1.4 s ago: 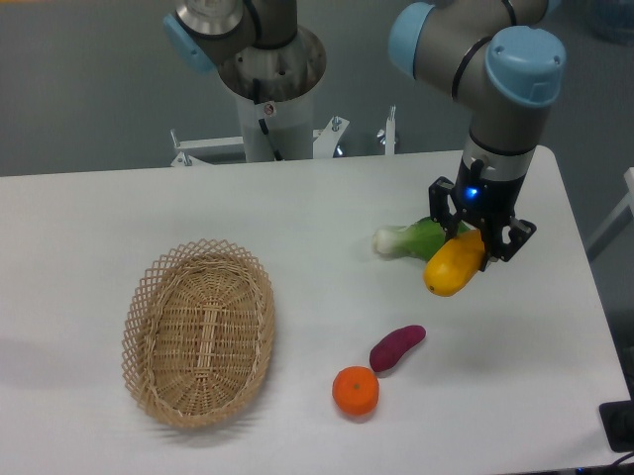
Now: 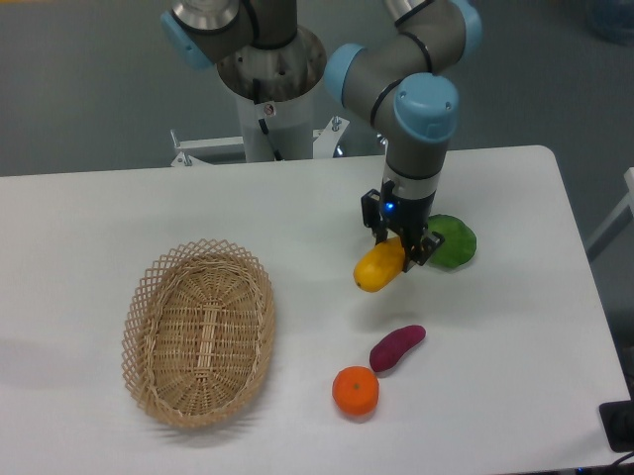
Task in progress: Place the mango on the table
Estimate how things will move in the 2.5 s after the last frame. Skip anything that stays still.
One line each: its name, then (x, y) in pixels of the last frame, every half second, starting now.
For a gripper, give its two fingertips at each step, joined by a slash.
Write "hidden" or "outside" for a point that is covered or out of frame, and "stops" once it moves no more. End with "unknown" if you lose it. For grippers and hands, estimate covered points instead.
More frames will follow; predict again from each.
yellow mango: (382, 263) (355, 285) (335, 287) (315, 285) stops
black two-finger gripper: (380, 249)/(406, 271) (354, 270)/(383, 293) (343, 275)/(382, 302) (337, 279)/(384, 310) (378, 284)/(435, 313) (422, 264)/(482, 297)

